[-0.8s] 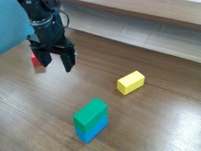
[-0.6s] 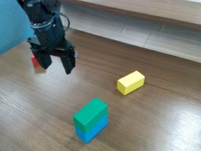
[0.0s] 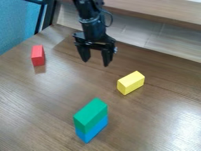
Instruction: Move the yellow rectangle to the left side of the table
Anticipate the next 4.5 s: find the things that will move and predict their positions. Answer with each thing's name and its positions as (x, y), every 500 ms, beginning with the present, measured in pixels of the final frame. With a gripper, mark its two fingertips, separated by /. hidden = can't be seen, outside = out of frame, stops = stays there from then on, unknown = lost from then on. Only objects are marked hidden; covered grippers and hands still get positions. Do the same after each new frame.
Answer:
yellow rectangular block: (131, 83) (131, 83) (131, 83) (131, 83) (120, 81) (95, 74) (71, 73) (53, 79) (51, 81) (51, 81)
black robot gripper: (86, 62)/(106, 67) (105, 70)/(124, 77) (117, 77)/(136, 85) (120, 81)/(137, 90) (111, 81)/(127, 89) (86, 76)/(101, 82) (63, 76)/(77, 81) (44, 83)/(60, 87) (40, 83)/(58, 86) (40, 74)/(61, 76)

